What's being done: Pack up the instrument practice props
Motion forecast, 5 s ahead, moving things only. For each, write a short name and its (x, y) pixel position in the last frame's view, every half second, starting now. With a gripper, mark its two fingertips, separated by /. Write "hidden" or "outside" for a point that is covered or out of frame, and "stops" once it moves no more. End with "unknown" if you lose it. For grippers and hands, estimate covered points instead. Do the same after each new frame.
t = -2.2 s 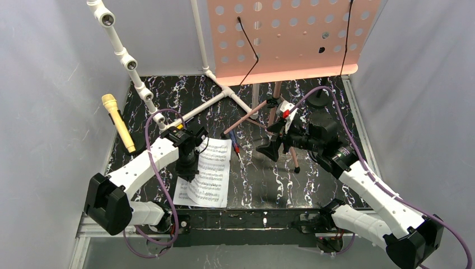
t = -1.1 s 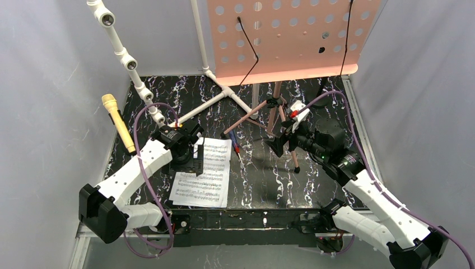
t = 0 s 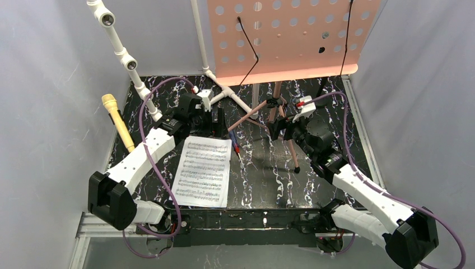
robot's left gripper: (208, 130)/(228, 131) (213, 128)/(231, 129) (217, 129)/(235, 133) (222, 129)/(240, 136) (234, 124)/(250, 136) (248, 116)/(264, 130) (258, 107)/(273, 119) (265, 98)/(273, 103) (269, 102)/(269, 102) (269, 102)/(269, 102) (267, 106)/(269, 99)
robot's right gripper: (268, 121)/(288, 115) (286, 104)/(302, 102) (278, 93)/(290, 85) (272, 91)/(279, 83) (271, 90)/(276, 84) (271, 90)/(275, 85) (270, 90)/(274, 86) (267, 91)/(271, 87) stops

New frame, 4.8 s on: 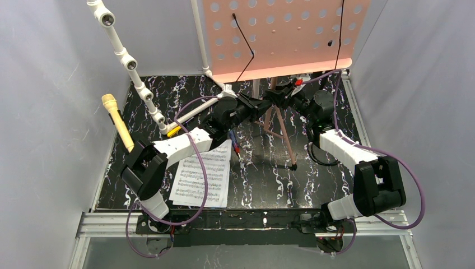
robot's left gripper: (270, 103)/(271, 101) (260, 109)/(266, 104) (260, 121)/(271, 131) (264, 107)/(272, 122) (269, 98)/(274, 107) (270, 100)/(271, 103) (268, 101)/(269, 101) (267, 102)/(268, 101) (266, 105)/(267, 103) (256, 111)/(264, 115) (263, 108)/(268, 121)

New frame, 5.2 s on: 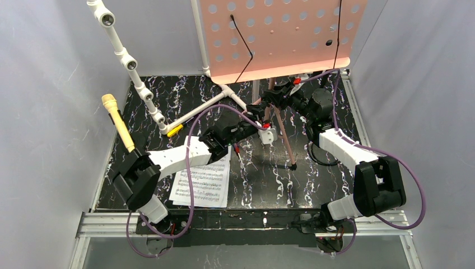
robot's left gripper: (267, 106)/(271, 118) (271, 101)/(273, 105) (272, 102)/(272, 102) (263, 99)/(264, 99) (262, 97)/(273, 109) (266, 102)/(271, 110) (265, 102)/(267, 103) (266, 104)/(267, 103) (264, 107)/(264, 103) (245, 103)/(250, 98) (247, 89)/(256, 92)
robot's right gripper: (265, 90)/(269, 87) (265, 90)/(269, 86) (265, 90)/(269, 86) (265, 90)/(269, 86) (265, 90)/(269, 87) (265, 90)/(269, 87) (265, 90)/(269, 87) (265, 90)/(268, 87) (265, 91)/(268, 87) (266, 90)/(269, 87) (268, 96)/(278, 89)

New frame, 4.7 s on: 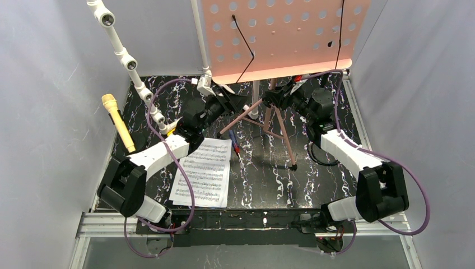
pink music stand: (281, 48) (284, 48) (284, 48) (285, 48) (287, 48) (289, 46) (285, 45) (287, 51) (303, 64) (301, 61) (298, 57)
blue and red screwdriver: (236, 147) (236, 147) (236, 147) (236, 147) (236, 147) (238, 148) (245, 149) (246, 154) stops
robot's left gripper: (241, 98)/(249, 96) (254, 86)/(261, 91) (264, 74)/(270, 81) (273, 70)/(278, 77) (280, 70)/(283, 75) (284, 73)/(285, 75) (285, 74)/(286, 76) (285, 81)/(287, 83) (294, 95)/(295, 97) stops
robot's right gripper: (267, 90)/(271, 87) (271, 102)/(283, 95) (277, 126)/(289, 121) (277, 128)/(285, 124) (278, 126)/(281, 124) (277, 125)/(279, 123) (277, 115)/(279, 113) (275, 117)/(278, 116) (272, 121)/(288, 112) (272, 114)/(288, 104) (271, 108)/(285, 98)

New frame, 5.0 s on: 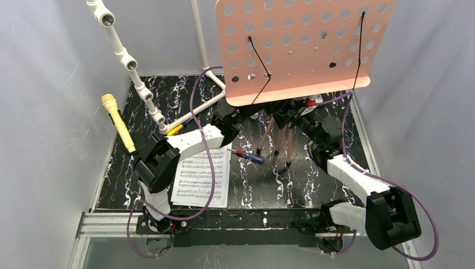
blue and red screwdriver: (247, 156) (247, 156) (247, 156) (247, 156) (247, 156) (246, 158) (241, 162) stops
robot's right gripper: (271, 108)/(284, 98) (272, 117)/(287, 107) (272, 116)/(285, 107) (274, 118)/(288, 110) (275, 123)/(290, 115) (283, 135)/(292, 131) (280, 131)/(283, 129) (277, 132)/(292, 124) (274, 129)/(290, 120) (273, 121)/(283, 115) (273, 122)/(281, 117)

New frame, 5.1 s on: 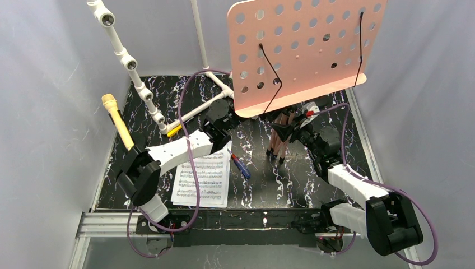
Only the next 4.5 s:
pink music stand: (299, 59) (301, 60) (299, 62) (293, 63) (298, 61) (298, 61) (290, 63) (280, 62) (290, 66) (298, 63)
robot's left gripper: (283, 93)/(290, 101) (268, 118)/(275, 127) (270, 130)/(281, 141) (276, 129)/(287, 140) (282, 131)/(288, 137) (282, 132)/(287, 139) (281, 131)/(287, 139) (279, 130)/(286, 137) (281, 132)/(287, 139) (279, 133)/(285, 141)
robot's right gripper: (273, 123)/(281, 117) (273, 124)/(282, 118) (272, 124)/(281, 118) (270, 124)/(279, 118) (272, 124)/(281, 119) (269, 125)/(281, 118) (268, 114)/(284, 104) (275, 105)/(292, 93) (277, 98)/(291, 90) (282, 95)/(287, 93)

